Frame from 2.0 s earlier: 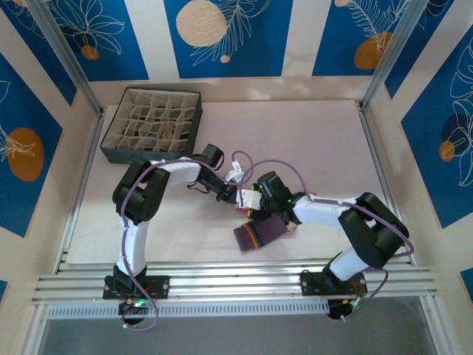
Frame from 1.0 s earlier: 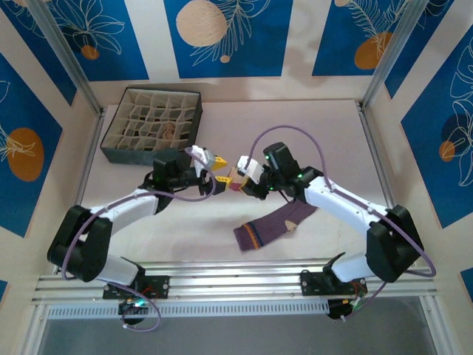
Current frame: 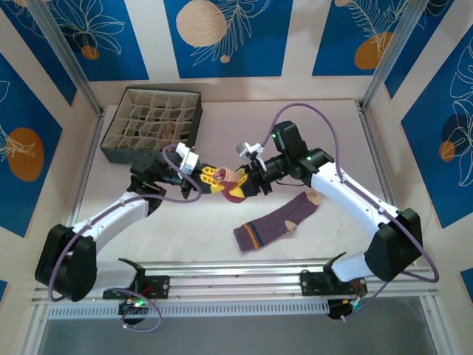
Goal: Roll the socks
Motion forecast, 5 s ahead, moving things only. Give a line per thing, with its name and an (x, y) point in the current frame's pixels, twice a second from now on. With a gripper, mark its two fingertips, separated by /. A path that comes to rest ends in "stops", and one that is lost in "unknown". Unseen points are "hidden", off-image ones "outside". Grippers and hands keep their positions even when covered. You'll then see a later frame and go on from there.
rolled red and beige sock: (231, 184) (209, 149) (178, 140) (177, 136) (181, 133) (174, 130) (173, 130) (173, 128) (171, 131) (174, 137) (172, 141)
grey divided organizer box: (154, 128) (154, 128) (154, 128) (167, 135) (182, 144) (191, 149) stops
rolled tan sock: (168, 133) hidden hidden hidden hidden (208, 153) stops
robot's left gripper: (225, 181)/(224, 183) (203, 147)/(203, 148) (171, 133)/(172, 134) (211, 153)/(211, 153) (210, 144)/(211, 144) (172, 127)/(173, 127) (169, 127)/(170, 127) (170, 125)/(171, 125) (167, 131)/(168, 131) (175, 135)/(176, 135) (162, 127)/(181, 136)
robot's right gripper: (229, 191)/(228, 188) (223, 165)/(227, 154) (223, 144)/(233, 142) (230, 149)/(242, 150) (232, 154)/(244, 156) (232, 163)/(243, 163) stops

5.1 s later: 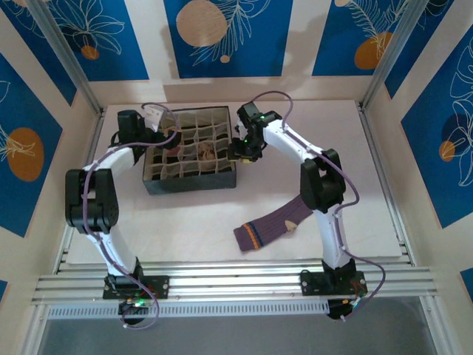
rolled red and beige sock: (172, 141) (174, 141) (173, 141) (173, 141) (173, 141) (157, 131) stops
purple striped sock: (276, 223) (276, 223) (276, 223) (268, 203) (271, 192) stops
grey divided organizer box: (189, 149) (189, 149) (189, 149) (189, 149) (189, 149) (172, 140) stops
rolled tan sock: (206, 153) (206, 153) hidden (206, 153) (206, 153) (188, 144) stops
robot's left gripper: (160, 124)/(180, 133) (147, 117)/(170, 123) (206, 151)/(219, 162) (240, 195)/(247, 203) (247, 188)/(254, 193) (224, 175)/(232, 178) (214, 180)/(222, 184) (215, 188)/(223, 195) (239, 207)/(240, 223) (247, 209)/(247, 222) (247, 220)/(247, 220)
robot's right gripper: (232, 160)/(242, 160) (270, 169)/(281, 172) (289, 208)/(297, 212) (274, 181)/(281, 184) (279, 183)/(289, 185) (263, 224)/(273, 221) (250, 230)/(261, 222) (254, 226)/(255, 225) (256, 225)/(256, 225) (255, 226)/(255, 226) (254, 222)/(261, 220)

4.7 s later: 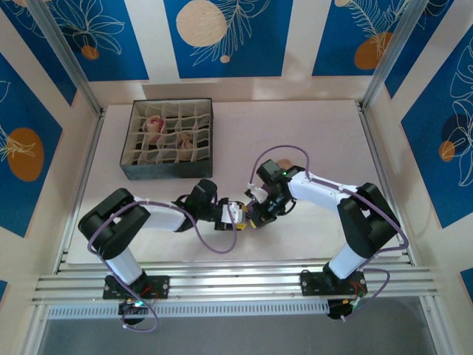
purple striped sock: (268, 194) (268, 195) (256, 192) (247, 190) (247, 190) (246, 186) stops
robot's left gripper: (247, 213)/(246, 224) (247, 221)/(247, 221) (249, 229)/(249, 229) (247, 227)/(247, 227) (249, 225)/(249, 225) (246, 219)/(246, 219) (247, 217)/(247, 217) (238, 208)/(242, 212) (243, 218)/(244, 226) (248, 214)/(248, 224) (246, 212)/(246, 222)
robot's right gripper: (255, 225)/(255, 225) (262, 202)/(271, 202) (261, 192)/(267, 193) (256, 186)/(264, 187) (253, 211)/(261, 212) (252, 214)/(260, 215) (252, 216)/(257, 216) (253, 213)/(254, 213) (256, 215)/(257, 215) (259, 217)/(260, 217) (259, 218)/(260, 218)

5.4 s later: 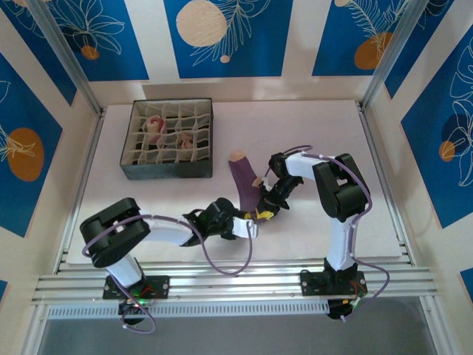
purple striped sock: (248, 186) (248, 187) (253, 191) (252, 191) (252, 192) (254, 192) (256, 192) (256, 191) (257, 191) (260, 194) (260, 193)
robot's left gripper: (249, 218)/(249, 224) (253, 218)/(253, 223) (253, 224)/(253, 224) (254, 221)/(254, 221) (251, 217)/(251, 218) (251, 216)/(251, 216) (247, 208)/(248, 214) (251, 214)/(251, 224) (254, 219)/(254, 219) (257, 221)/(257, 221) (254, 216)/(254, 216)
robot's right gripper: (259, 218)/(260, 219) (260, 219)/(261, 219) (260, 205)/(267, 208) (255, 213)/(260, 216) (255, 214)/(262, 217) (259, 217)/(260, 218) (259, 217)/(260, 217) (260, 217)/(261, 217) (258, 214)/(265, 217) (266, 203)/(271, 207) (261, 211)/(267, 215)

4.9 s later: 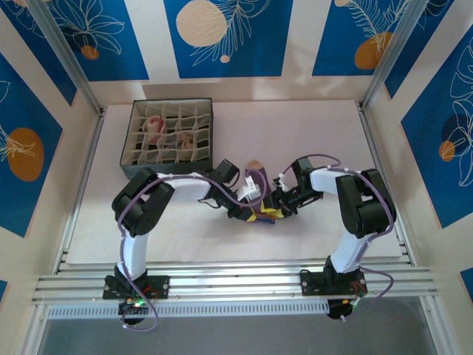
robot's left gripper: (254, 218)/(254, 218) (254, 214)/(254, 214) (248, 210)/(249, 214) (254, 217)/(253, 226) (257, 214)/(256, 224) (259, 217)/(259, 217) (261, 221)/(261, 221) (258, 212)/(258, 212) (252, 209)/(253, 211) (252, 215)/(252, 222) (258, 212)/(256, 222)
robot's right gripper: (261, 211)/(267, 214) (259, 214)/(266, 216) (264, 215)/(265, 215) (263, 217)/(264, 217) (263, 218)/(264, 218) (262, 213)/(271, 216) (267, 199)/(275, 203) (264, 210)/(270, 213) (268, 212)/(269, 213) stops

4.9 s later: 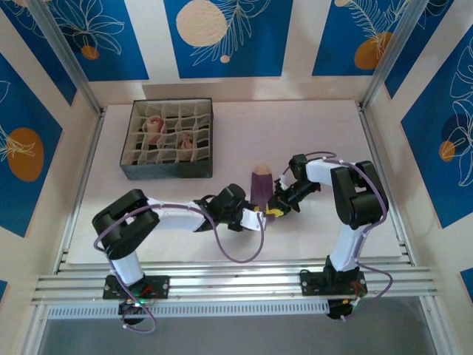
purple striped sock: (262, 195) (263, 195) (268, 198) (267, 201) (265, 202) (264, 200) (263, 201) (261, 202) stops
robot's right gripper: (268, 214)/(269, 215) (267, 214)/(269, 215) (270, 206)/(278, 210) (268, 209)/(276, 214) (272, 200)/(277, 203) (266, 208)/(272, 211) (268, 209)/(268, 209) (268, 213)/(269, 213) (268, 214)/(268, 214) (266, 215)/(266, 215) (264, 202)/(269, 205)

